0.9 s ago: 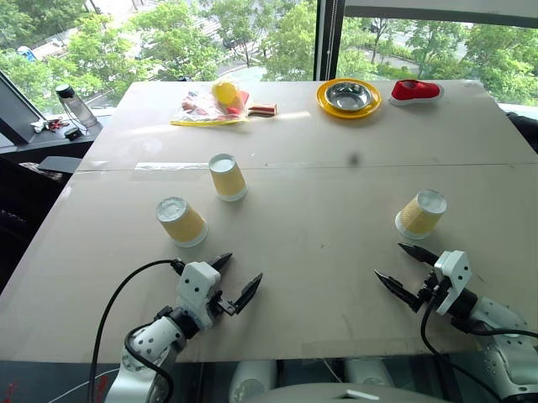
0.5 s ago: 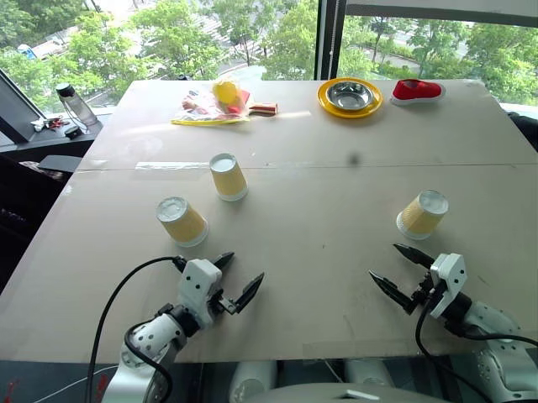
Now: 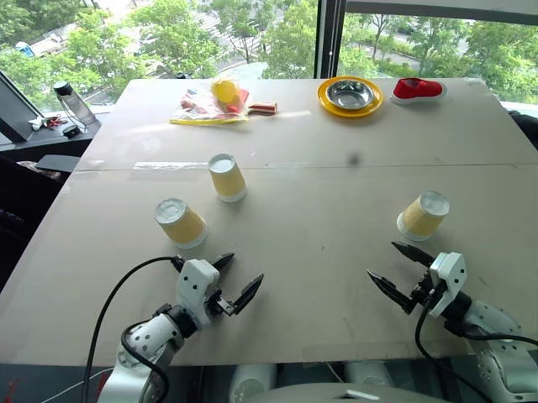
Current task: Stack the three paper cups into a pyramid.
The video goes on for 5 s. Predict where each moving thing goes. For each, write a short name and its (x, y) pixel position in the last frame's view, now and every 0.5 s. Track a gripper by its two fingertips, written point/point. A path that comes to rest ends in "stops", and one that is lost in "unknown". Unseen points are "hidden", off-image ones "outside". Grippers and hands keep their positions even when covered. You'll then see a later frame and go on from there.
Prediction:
yellow paper cup: (182, 222) (182, 222) (182, 222) (182, 222) (182, 220) (236, 200) (293, 188) (304, 185) stops
left gripper: (235, 253)/(264, 274) (179, 257)/(218, 269) (160, 216)/(203, 226) (155, 192)/(196, 199) (162, 192)/(191, 196) (229, 169)/(251, 182) (293, 158)/(310, 173) (298, 137)/(322, 162) (289, 146)/(313, 180) (297, 168)/(314, 208) (304, 189)/(314, 235)
right gripper: (367, 269)/(391, 242) (352, 282)/(369, 240) (345, 264)/(359, 219) (341, 256)/(357, 213) (341, 254)/(358, 211) (350, 248)/(372, 208) (353, 236)/(383, 201) (363, 221)/(399, 190) (393, 198)/(439, 177) (402, 200)/(443, 187) (412, 201)/(447, 196)

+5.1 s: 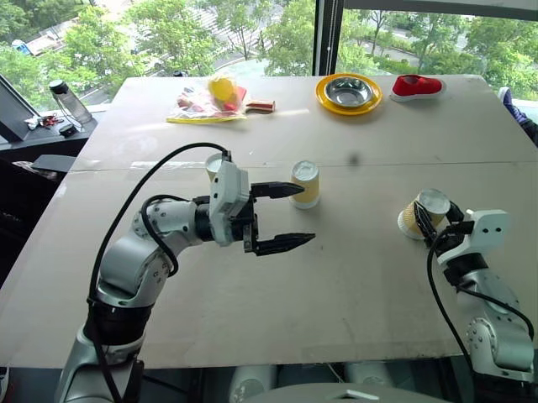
yellow paper cup: (423, 214) (363, 196) (336, 189) stops
yellow paper cup: (227, 177) (227, 177) (227, 177) (227, 177) (227, 177) (227, 177) (223, 174) (235, 139) (332, 132) (316, 150) (316, 150)
left gripper: (305, 189)/(316, 235) (258, 188)/(284, 217) (241, 188)/(271, 214) (241, 186)/(271, 212) (225, 189)/(259, 207) (206, 165)/(241, 176) (205, 165)/(234, 170) (215, 128)/(245, 133) (319, 112)/(343, 129) (305, 131)/(327, 148) (306, 127)/(335, 155)
right gripper: (414, 201)/(446, 197) (352, 186)/(380, 176) (325, 180)/(351, 170) (314, 179)/(345, 165) (342, 183)/(373, 166) (335, 249)/(356, 211) (337, 241)/(362, 203) (344, 230)/(371, 193) (373, 212)/(404, 182) (375, 207)/(409, 179) (375, 204)/(409, 175)

